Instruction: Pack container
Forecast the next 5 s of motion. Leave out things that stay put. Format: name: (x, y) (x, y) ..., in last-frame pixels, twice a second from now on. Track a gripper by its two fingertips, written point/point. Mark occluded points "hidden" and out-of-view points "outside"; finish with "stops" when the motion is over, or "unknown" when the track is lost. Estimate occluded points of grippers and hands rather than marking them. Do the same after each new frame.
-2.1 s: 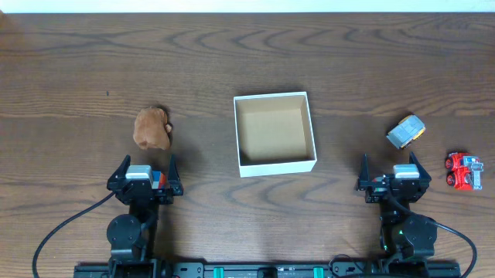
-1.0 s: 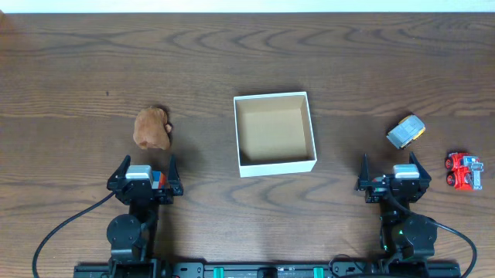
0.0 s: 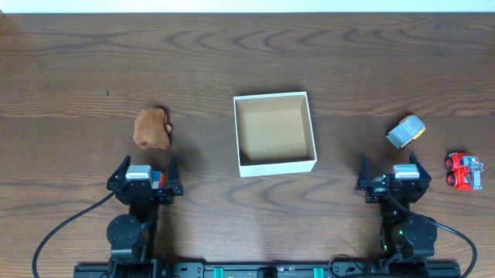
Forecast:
grey and yellow toy truck: (406, 131) (406, 131) (406, 131) (406, 131) (406, 131) (405, 131) (404, 131) (404, 130) (389, 119) (318, 86) (289, 110)
robot's left gripper: (130, 157)/(172, 157) (130, 157)/(172, 157) (128, 154)/(170, 152) (122, 111)/(166, 107) (131, 122)/(172, 116) stops
robot's right gripper: (365, 155)/(409, 154) (365, 155)/(409, 154) (371, 151)/(412, 155) (384, 118)/(426, 125) (397, 100)/(433, 119) (394, 115)/(424, 138) (395, 124)/(414, 138) (398, 125)/(412, 136) (391, 114)/(406, 123) (303, 96)/(322, 95) (281, 118)/(298, 118)

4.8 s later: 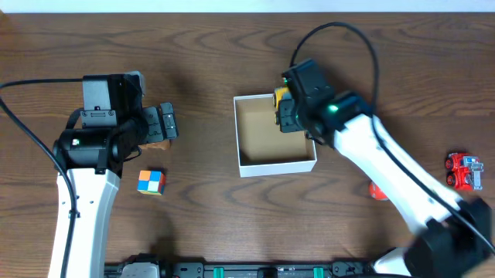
grey and yellow toy truck: (288, 105) (291, 117) (293, 124) stops
red toy fire truck: (464, 171) (464, 171) (464, 171) (464, 171) (464, 171) (464, 171) (464, 171) (465, 171) (465, 171) (462, 165) (459, 157)
robot's right gripper: (283, 113)/(300, 112) (284, 118)/(300, 118) (284, 123)/(305, 123) (284, 117)/(308, 116) (373, 67)/(415, 85) (477, 133)/outside (480, 148)/outside (460, 160)/outside (457, 164)/(483, 176) (459, 162)/(478, 169) (459, 158)/(476, 166)

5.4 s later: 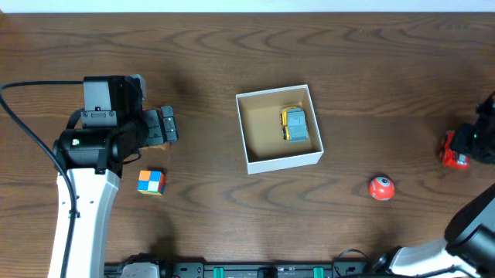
red toy fire truck: (456, 151) (438, 113) (377, 88) (300, 96) (276, 115) (269, 120) stops
robot's right gripper: (453, 143)/(470, 150) (436, 108)/(453, 111) (373, 84)/(391, 85) (290, 99)/(307, 96) (270, 116)/(285, 115) (263, 119)/(277, 118) (266, 118)/(280, 117) (264, 118)/(281, 117) (263, 118)/(282, 117) (264, 113)/(280, 113) (264, 109)/(283, 108)

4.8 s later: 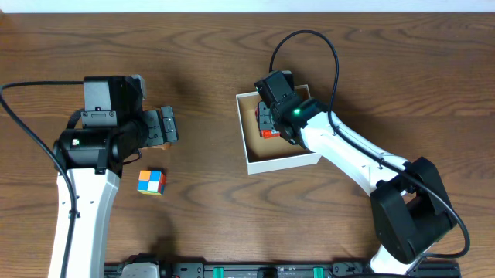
robot's right gripper: (265, 111)/(282, 111) (259, 97)/(278, 94) (252, 110)/(252, 110) (252, 112)/(252, 112) (263, 107)/(263, 107) (260, 110)/(264, 108) (259, 111)/(259, 111) (264, 113)/(264, 113) (252, 109)/(260, 107) (242, 105)/(257, 99) (321, 70)/(365, 78)

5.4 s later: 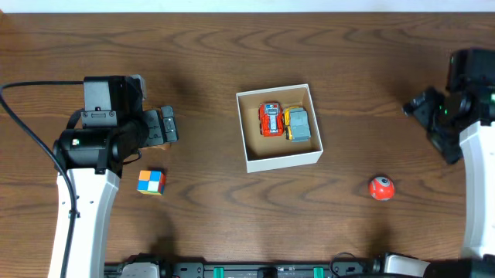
red ball with eye pattern: (381, 188) (381, 188) (381, 188) (377, 186) (358, 170) (315, 130) (271, 90) hidden hidden hidden hidden
robot's right gripper: (415, 111)/(443, 146) (383, 154)/(408, 184) (368, 173)/(391, 200) (373, 178)/(385, 192) (376, 181)/(380, 186) (359, 118)/(365, 121) (263, 93)/(270, 91) (248, 107)/(255, 104) (241, 114)/(259, 106) (237, 112)/(260, 103) (236, 108)/(259, 97)

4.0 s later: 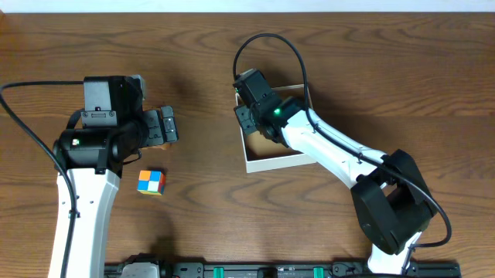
robot's left gripper: (131, 126)/(173, 120) (131, 126)/(173, 120) (131, 126)/(173, 120) (131, 126)/(173, 120) (131, 126)/(173, 120) (131, 126)/(173, 120) (127, 136)/(169, 131) (129, 172)/(170, 168) (139, 184)/(176, 179) (142, 186)/(178, 181) (149, 183)/(173, 179)
robot's right gripper: (241, 114)/(259, 106) (237, 112)/(260, 103) (236, 108)/(259, 97) (249, 103)/(249, 103) (244, 110)/(244, 110) (244, 106)/(245, 106) (302, 77)/(347, 76) (390, 86)/(431, 105) (381, 102)/(421, 118) stops

